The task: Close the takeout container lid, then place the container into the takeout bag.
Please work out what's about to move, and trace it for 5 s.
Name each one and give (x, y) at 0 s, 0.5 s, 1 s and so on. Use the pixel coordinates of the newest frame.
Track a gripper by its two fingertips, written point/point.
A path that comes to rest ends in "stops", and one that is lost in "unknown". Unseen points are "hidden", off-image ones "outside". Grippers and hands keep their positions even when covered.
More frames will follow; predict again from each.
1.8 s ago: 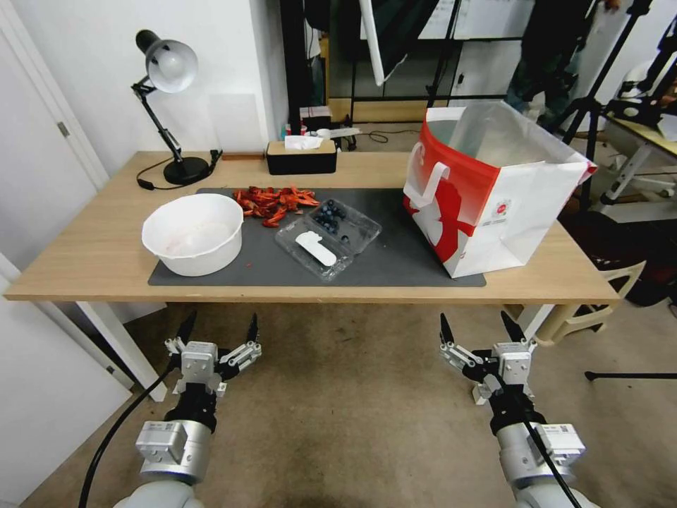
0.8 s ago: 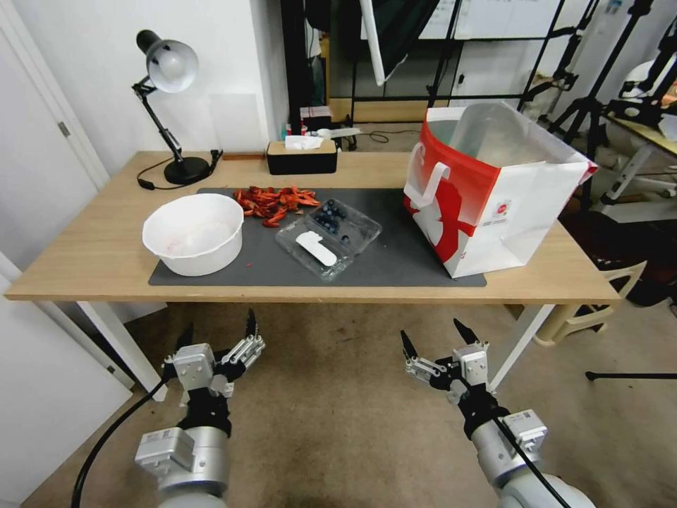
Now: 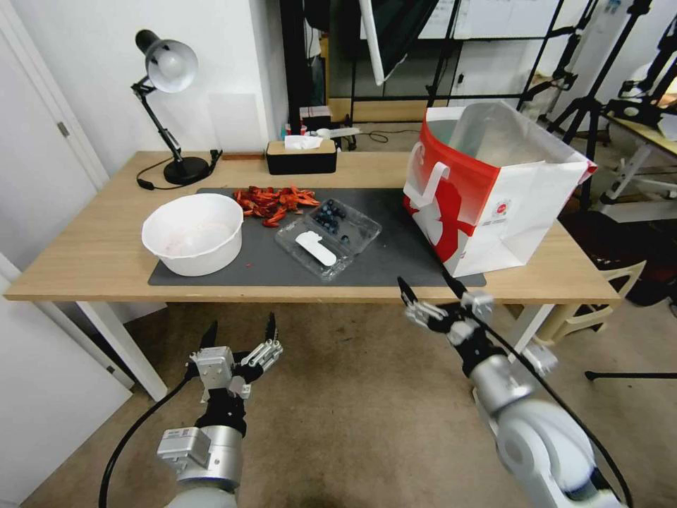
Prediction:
clear plastic blueberry container: (328, 239) (328, 239) (328, 239) (327, 238) (321, 236) (309, 236) (299, 240) stops
robot's left gripper: (218, 322)/(272, 313) (212, 325)/(265, 316) (210, 330)/(263, 321) (211, 332)/(263, 322) (210, 334)/(261, 323) (209, 336)/(261, 325) (210, 338)/(261, 327) (211, 338)/(262, 327) (217, 331)/(268, 321) (227, 330)/(271, 314) (263, 287)/(277, 254)
robot's right gripper: (442, 274)/(399, 279) (389, 258)/(355, 256) (364, 260)/(331, 256) (348, 257)/(314, 253) (332, 253)/(298, 250) (306, 258)/(270, 256) (287, 269)/(250, 268) (297, 270)/(259, 271) (423, 255)/(376, 271) (449, 282)/(400, 294) (439, 292)/(391, 305)

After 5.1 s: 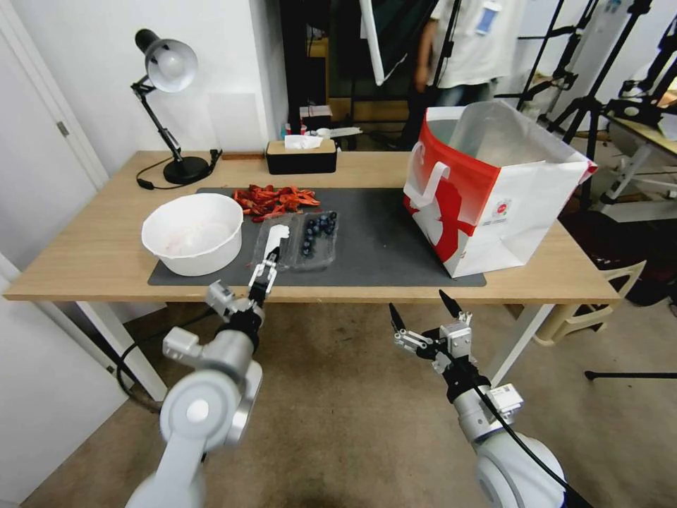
clear plastic blueberry container: (295, 241) (295, 241) (295, 241) (295, 241) (294, 237) (298, 233) (308, 233) (321, 233) stops
robot's left gripper: (269, 283)/(280, 248) (286, 275)/(296, 241) (289, 271)/(300, 238) (284, 268)/(295, 235) (280, 261)/(297, 232) (275, 246)/(314, 242) (281, 229)/(320, 232) (314, 233)/(343, 230) (323, 233)/(341, 209) (333, 238)/(344, 224) (337, 248)/(338, 248)
robot's right gripper: (438, 292)/(391, 306) (440, 295)/(393, 308) (443, 298)/(394, 310) (443, 301)/(394, 313) (443, 305)/(395, 318) (442, 311)/(393, 324) (441, 315)/(392, 328) (442, 316)/(393, 329) (441, 317)/(391, 330) (439, 313)/(390, 326) (436, 287)/(390, 294)

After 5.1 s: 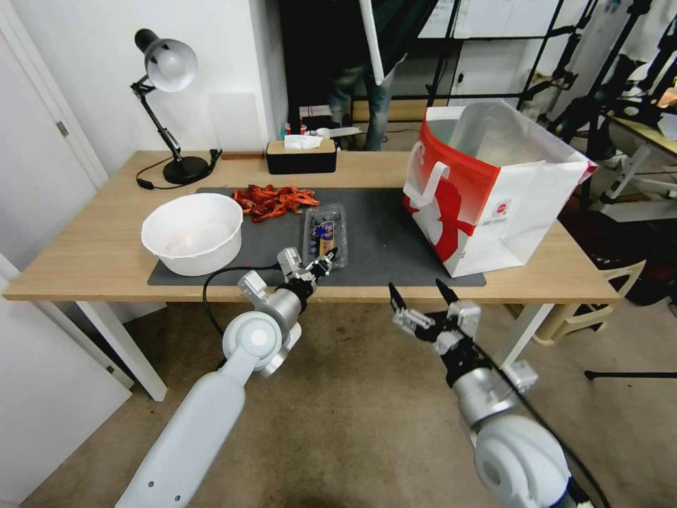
clear plastic blueberry container: (325, 236) (325, 236) (325, 235) (325, 236) (325, 236) (323, 238) (323, 236) (327, 218) (355, 165) (445, 89) (523, 66)
robot's left gripper: (337, 250)/(337, 250) (330, 250)/(330, 250) (326, 250)/(326, 250) (323, 250)/(323, 250) (324, 250)/(324, 250) (325, 251)/(325, 250) (311, 245)/(311, 245) (274, 275)/(279, 275) (236, 302)/(267, 301) (219, 317)/(261, 314) (223, 316)/(266, 312)
robot's right gripper: (436, 280)/(391, 284) (408, 247)/(380, 234) (375, 234)/(347, 219) (356, 241)/(324, 228) (345, 245)/(313, 232) (334, 244)/(317, 237) (330, 240)/(330, 240) (330, 219)/(330, 219) (359, 163)/(359, 163) (465, 59)/(465, 59) (539, 91)/(535, 91)

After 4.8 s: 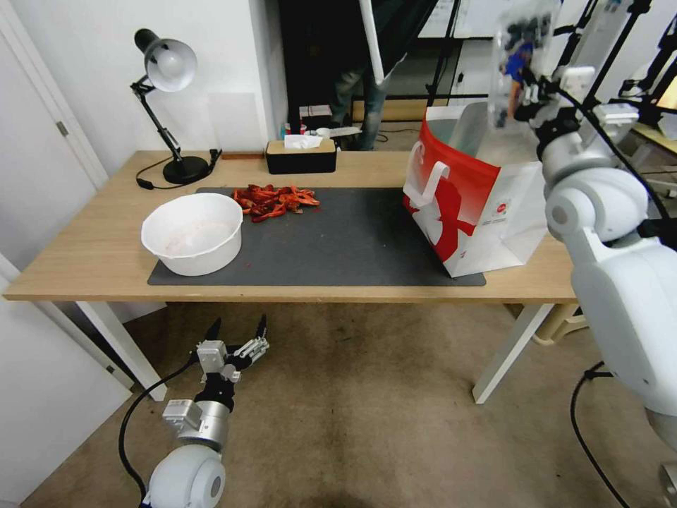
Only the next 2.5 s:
robot's right gripper: (532, 68)/(532, 68) (545, 108)/(521, 107) (539, 98)/(485, 99) (475, 167)/(421, 181) (485, 255)/(430, 263) (471, 312)/(422, 316)

